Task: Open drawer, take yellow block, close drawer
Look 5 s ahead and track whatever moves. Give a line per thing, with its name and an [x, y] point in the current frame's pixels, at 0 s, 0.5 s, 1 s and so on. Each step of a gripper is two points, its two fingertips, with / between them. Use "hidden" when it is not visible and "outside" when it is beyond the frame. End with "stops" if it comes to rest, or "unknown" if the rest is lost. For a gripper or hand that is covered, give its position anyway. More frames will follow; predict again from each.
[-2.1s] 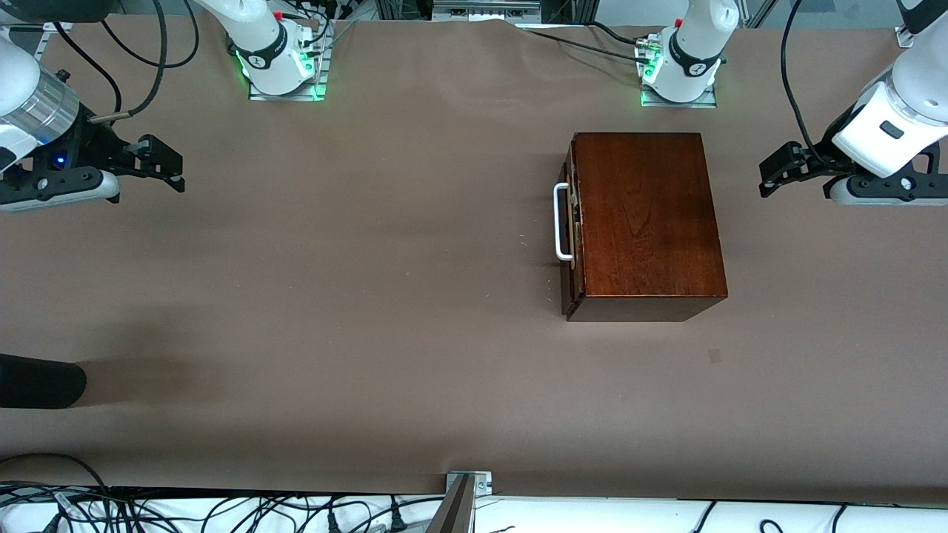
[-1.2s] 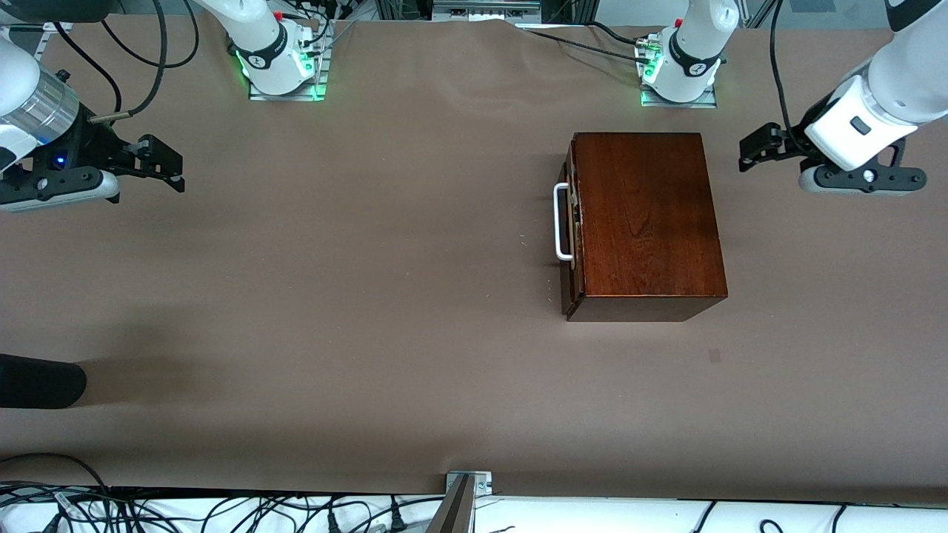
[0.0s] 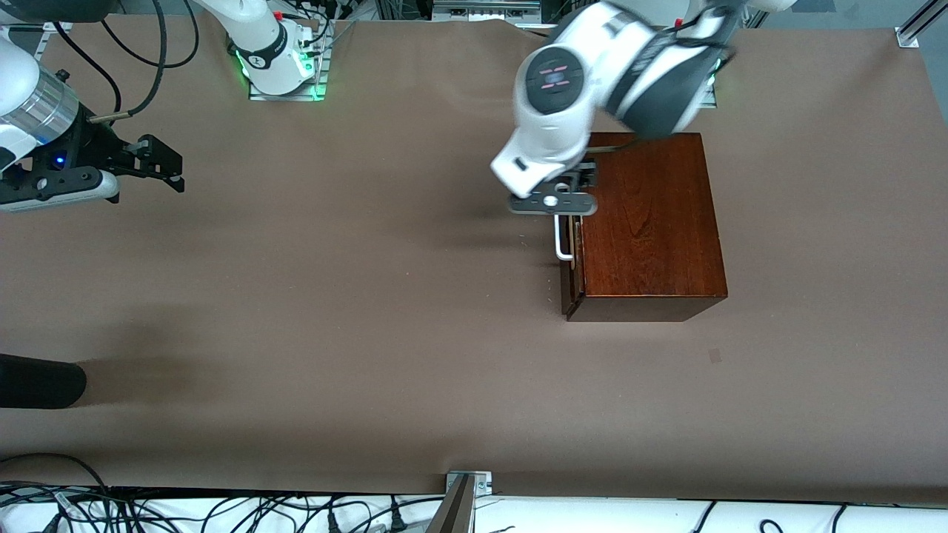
wooden drawer with white handle: [631, 222] [631, 222] [631, 222] [631, 222] [623, 222] [607, 222] [601, 222] stops
robot's left gripper: [526, 183]/[576, 184] [527, 197]/[571, 197] [530, 208]/[572, 207] [520, 209]/[561, 209] [518, 210]/[557, 208] [484, 203]/[524, 203] [478, 203]/[518, 203] [455, 193]/[496, 194] [467, 191]/[510, 191] [579, 193]/[634, 198] [735, 196]/[793, 201]
robot's right gripper: [120, 198]/[180, 188] [120, 198]/[180, 188] [120, 198]/[180, 188] [120, 198]/[180, 188] [120, 198]/[179, 188] [120, 198]/[179, 188] [120, 198]/[179, 188] [121, 198]/[181, 188] [140, 197]/[199, 184] [175, 190]/[230, 168] [287, 167]/[329, 130]

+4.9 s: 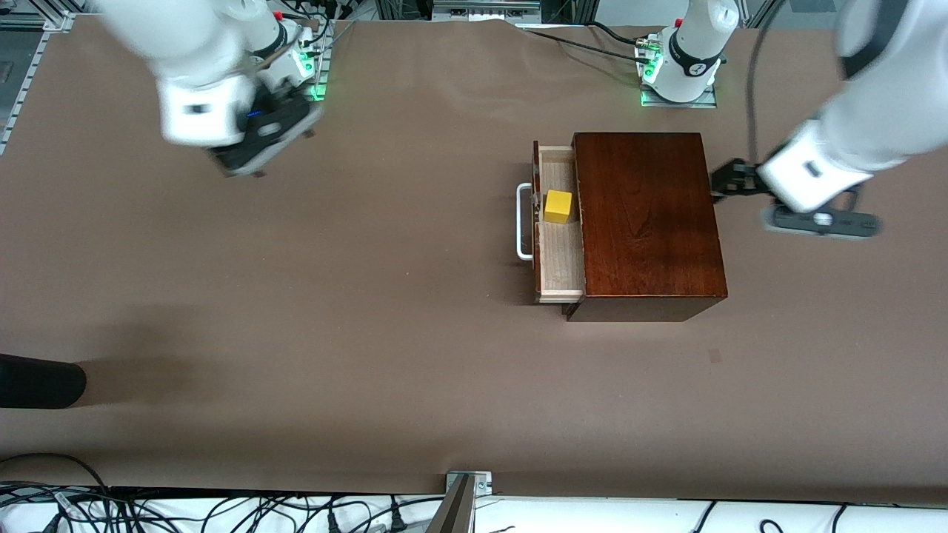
yellow block: [558, 206] [558, 206] [558, 206] [558, 206] [558, 206] [558, 206] [558, 207] [558, 204] [530, 194] [388, 252] [283, 273]
robot's left gripper: [720, 195]/[778, 201] [796, 207]/[856, 205] [781, 182]/[842, 181] [782, 180]/[843, 179] [781, 185]/[842, 184] [778, 184]/[839, 184] [778, 184]/[839, 184] [777, 184]/[838, 184] [774, 181]/[835, 181] [678, 125]/[730, 147] [540, 97]/[570, 139]
robot's right gripper: [262, 172]/[307, 136] [425, 179]/[450, 136] [517, 188]/[528, 147] [544, 204]/[551, 166] [553, 206]/[558, 170] [552, 218]/[557, 182] [550, 224]/[553, 194] [551, 218]/[553, 197] [521, 203]/[531, 178] [364, 264]/[389, 240] [255, 271]/[279, 258]

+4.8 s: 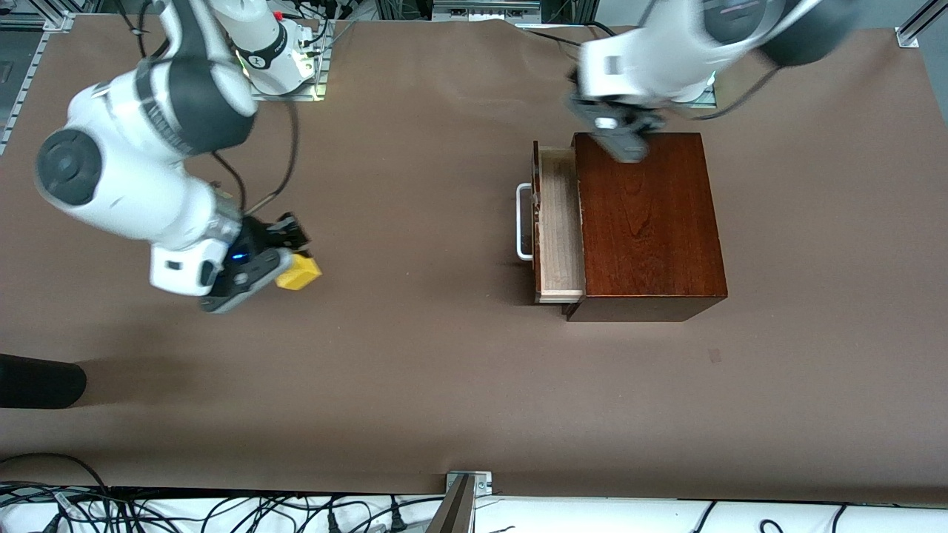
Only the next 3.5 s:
wooden drawer with white handle: [594, 222] [594, 222] [594, 222] [613, 222] [626, 222] [634, 222] stops
yellow block: [298, 271] [264, 276] stops
robot's left gripper: [586, 97]/[625, 133] [505, 137]/[522, 183] [494, 178]/[494, 219] [528, 188]/[530, 228] [552, 192]/[557, 234] [529, 190]/[542, 232] [656, 200]/[698, 242] [739, 220]/[800, 241]
robot's right gripper: [283, 273]/[309, 255] [244, 276]/[267, 269] [257, 273]/[278, 269] [253, 277]/[281, 273] [213, 281]/[256, 274] [173, 238]/[222, 225] [136, 205]/[191, 193] [97, 201]/[160, 192]

